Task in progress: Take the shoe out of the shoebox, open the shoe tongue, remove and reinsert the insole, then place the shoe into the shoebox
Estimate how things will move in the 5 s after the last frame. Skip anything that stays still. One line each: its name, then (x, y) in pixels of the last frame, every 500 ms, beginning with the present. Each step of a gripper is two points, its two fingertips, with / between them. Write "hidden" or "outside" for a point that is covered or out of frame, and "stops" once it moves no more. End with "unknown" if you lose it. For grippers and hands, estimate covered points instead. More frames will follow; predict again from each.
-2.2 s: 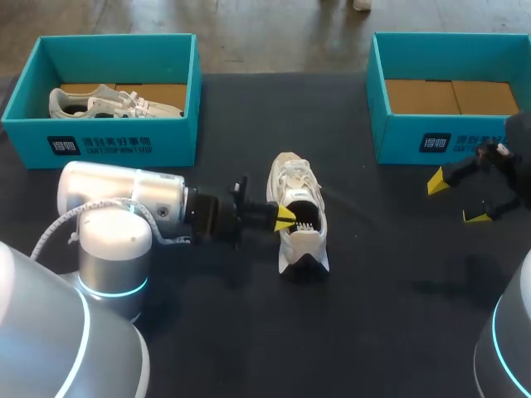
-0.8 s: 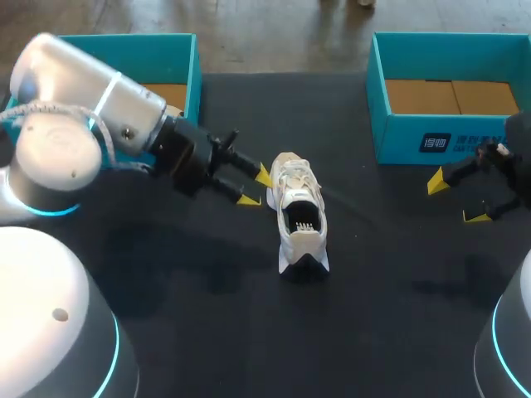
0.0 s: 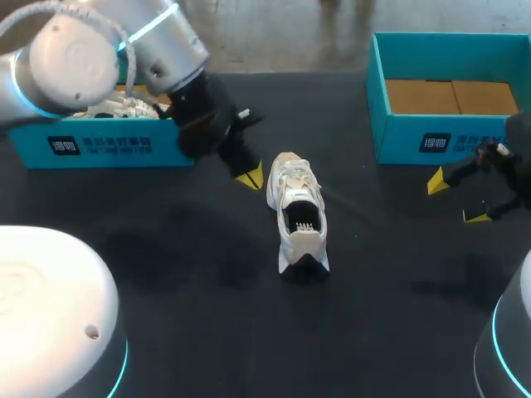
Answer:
robot's left gripper: (259, 185)/(259, 185) (259, 181)/(259, 181) (270, 182)/(270, 182) (286, 195)/(285, 195) (289, 212)/(288, 212) (287, 222)/(287, 222) (295, 224)/(295, 224) (290, 230)/(290, 230) (290, 238)/(289, 238) (297, 243)/(296, 243) (302, 233)/(302, 233)

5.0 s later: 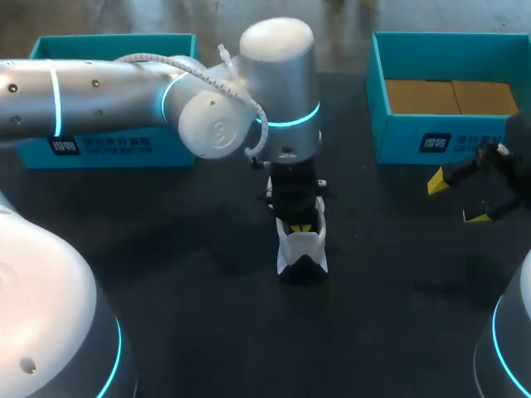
robot's left gripper: (302, 233)/(302, 233) (299, 246)/(299, 246) (301, 247)/(301, 247) (302, 232)/(302, 232) (301, 229)/(299, 229) (311, 221)/(293, 222) (310, 216)/(284, 217) (316, 208)/(282, 210) (317, 200)/(280, 202) (314, 190)/(272, 194) (308, 180)/(276, 182)

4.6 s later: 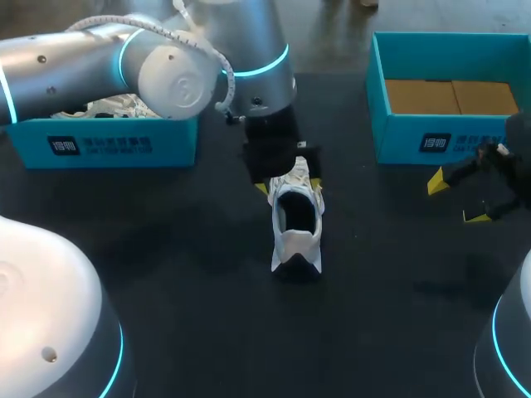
robot's left gripper: (312, 187)/(270, 191) (307, 179)/(277, 182) (309, 183)/(285, 185) (303, 185)/(284, 187) (300, 186)/(284, 187) (299, 203)/(285, 204) (297, 198)/(283, 198) (302, 192)/(288, 194) (282, 196)/(265, 198) (283, 208)/(251, 217) (287, 205)/(241, 225)

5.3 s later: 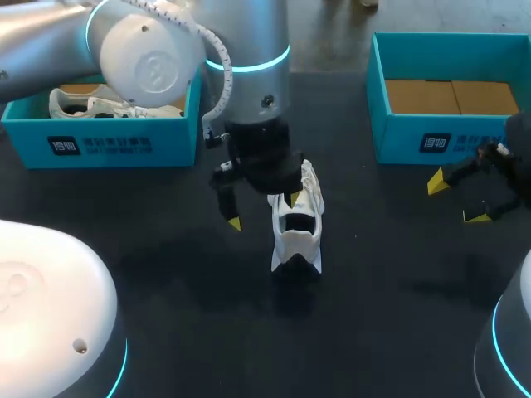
white and beige sneaker: (296, 215) (296, 215) (296, 215) (296, 215) (296, 215) (296, 215) (294, 208) (293, 201) (291, 187) (278, 158) (251, 121)
black insole: (297, 219) (297, 219) (297, 219) (297, 219) hidden hidden hidden hidden hidden hidden (239, 116)
robot's left gripper: (286, 205)/(240, 225) (282, 208)/(247, 237) (291, 218)/(280, 256) (287, 219)/(292, 257) (296, 231)/(299, 263) (298, 244)/(300, 261) (299, 249)/(301, 261) (299, 250)/(300, 255) (295, 239)/(295, 244) (275, 213)/(274, 217) (247, 181)/(246, 185)

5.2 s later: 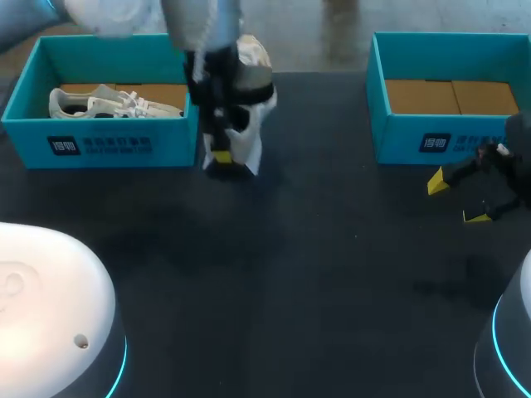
white and beige sneaker: (241, 106) (183, 65) (124, 27) (101, 9) (92, 7) (86, 10) (81, 13) (82, 16) (81, 22) (81, 32) (82, 36)
black insole: (239, 116) (179, 71) (117, 31) (94, 9) hidden hidden hidden hidden hidden hidden hidden
robot's left gripper: (231, 161)/(230, 165) (169, 111)/(167, 115) (102, 67)/(100, 69) (70, 33)/(68, 35) (67, 27)/(64, 28) (63, 24)/(61, 26) (39, 33)/(35, 34) (19, 23)/(13, 24) (3, 25)/outside outside outside

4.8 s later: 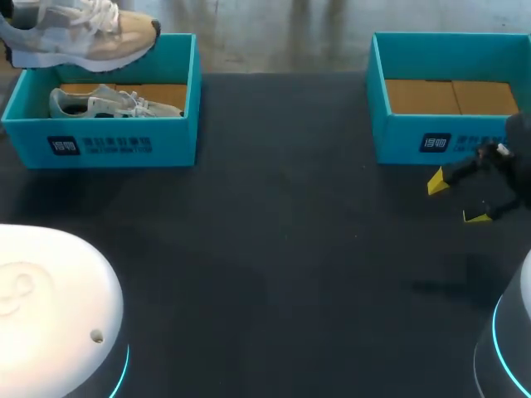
white and beige sneaker: (81, 34) (84, 40) (87, 46) (88, 55) (88, 58) (83, 46) (79, 33) (82, 28) (90, 28) (99, 33) (104, 42)
robot's left gripper: outside (5, 22)/outside (14, 32)/(7, 31) (16, 41)/(10, 39) (18, 45)/(12, 43) (13, 37)/(7, 35) (5, 19)/outside (9, 12)/(3, 11) (20, 14)/(14, 13) (32, 19)/(27, 18) (41, 26)/(36, 25)

